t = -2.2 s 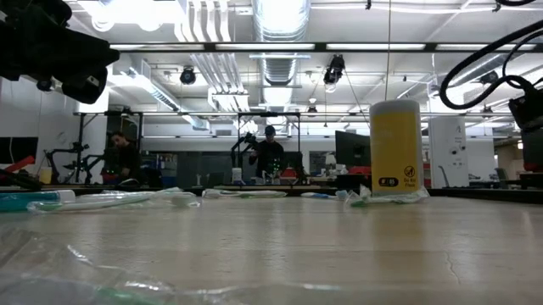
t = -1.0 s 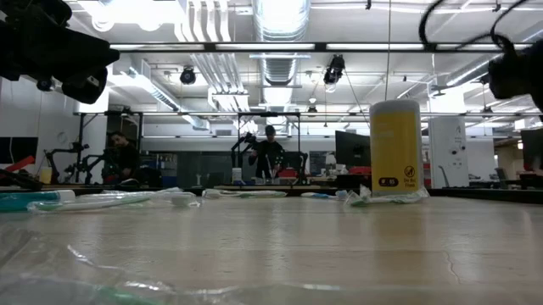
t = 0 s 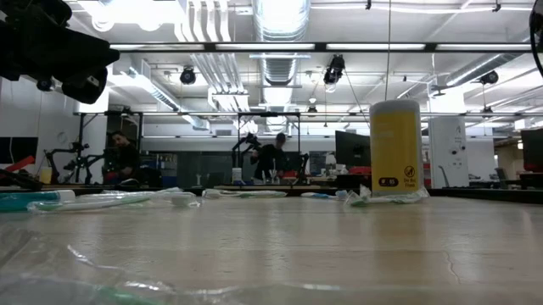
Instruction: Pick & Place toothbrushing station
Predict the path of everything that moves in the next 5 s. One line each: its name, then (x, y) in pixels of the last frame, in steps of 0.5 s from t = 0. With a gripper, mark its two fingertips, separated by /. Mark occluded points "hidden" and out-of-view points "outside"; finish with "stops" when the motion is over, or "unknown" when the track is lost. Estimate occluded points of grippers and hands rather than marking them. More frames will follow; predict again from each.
robot's right gripper: outside outside outside outside outside outside outside/(541, 41) (494, 47)/(492, 64) (487, 45)/(483, 65) (463, 20)/(464, 39) (444, 52)/(453, 66)

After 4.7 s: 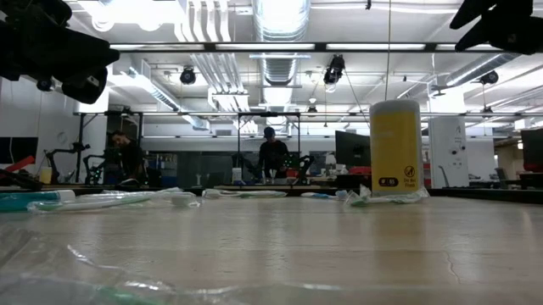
green toothbrush in clear wrapper: (388, 198) (388, 198) (388, 198) (388, 198) (388, 198) (388, 199) (386, 199) (390, 199) (392, 197) (388, 180) (382, 154)
robot's right gripper: (453, 30)/(457, 48) (435, 65)/(447, 77) (410, 102)/(426, 110) (406, 132)/(423, 137) (409, 162)/(428, 164) (409, 179)/(426, 180) (419, 199)/(435, 199) (413, 198)/(420, 199) (411, 192)/(411, 192) (401, 169)/(401, 169) (394, 124)/(394, 124)

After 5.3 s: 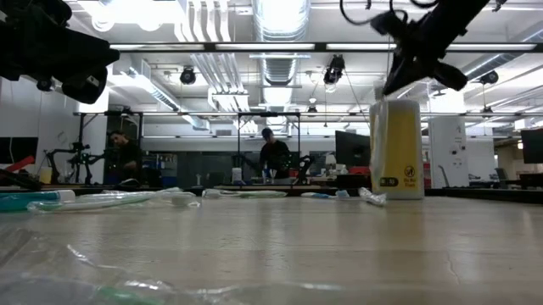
green toothbrush in clear wrapper: (379, 139) (390, 85) (425, 47) hidden hidden (540, 25) (536, 31) (531, 39) (527, 46) (523, 53) (521, 58)
robot's right gripper: (383, 95)/(383, 95) (393, 40)/(393, 40) outside outside outside outside outside outside (530, 16)/(529, 18) (533, 13)/(522, 33) outside/(464, 9)

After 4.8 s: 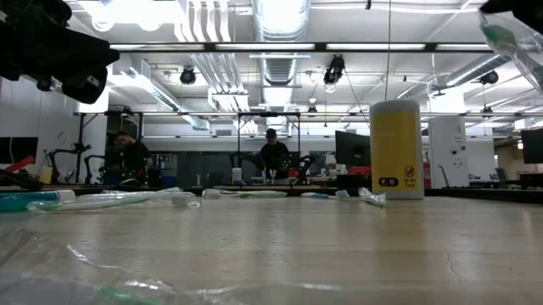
white toothbrush in clear wrapper: (372, 196) (372, 196) (372, 196) (372, 196) (372, 196) (372, 196) (372, 196) (373, 196) (377, 198) (374, 182) (365, 122)
robot's right gripper: outside/(484, 11) (431, 11)/(435, 26) (387, 62)/(395, 73) (361, 110)/(375, 119) (362, 148)/(377, 151) (358, 176)/(374, 178) (355, 191)/(370, 193) (356, 197)/(369, 199) (360, 198)/(363, 198) (357, 191)/(357, 191) (340, 118)/(340, 118)

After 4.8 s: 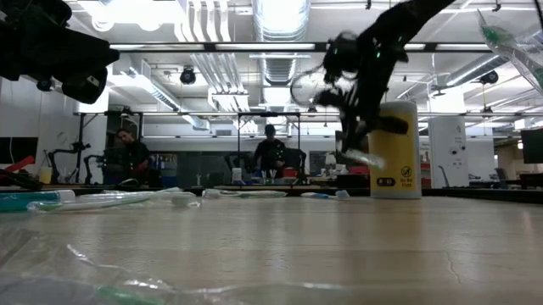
white toothbrush in clear wrapper: (363, 158) (368, 69) (404, 24) (455, 2) hidden hidden hidden hidden hidden (540, 44) (538, 41)
robot's right gripper: (344, 154)/(344, 154) (350, 58)/(350, 58) outside outside outside outside outside outside outside outside outside

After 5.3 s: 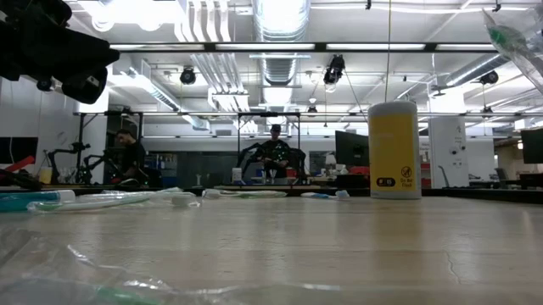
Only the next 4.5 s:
robot's right gripper: outside outside outside outside/(521, 10) outside (414, 15)/(418, 27) (374, 64)/(381, 72) (354, 127)/(363, 129) (341, 164)/(349, 165) (336, 182)/(344, 183)

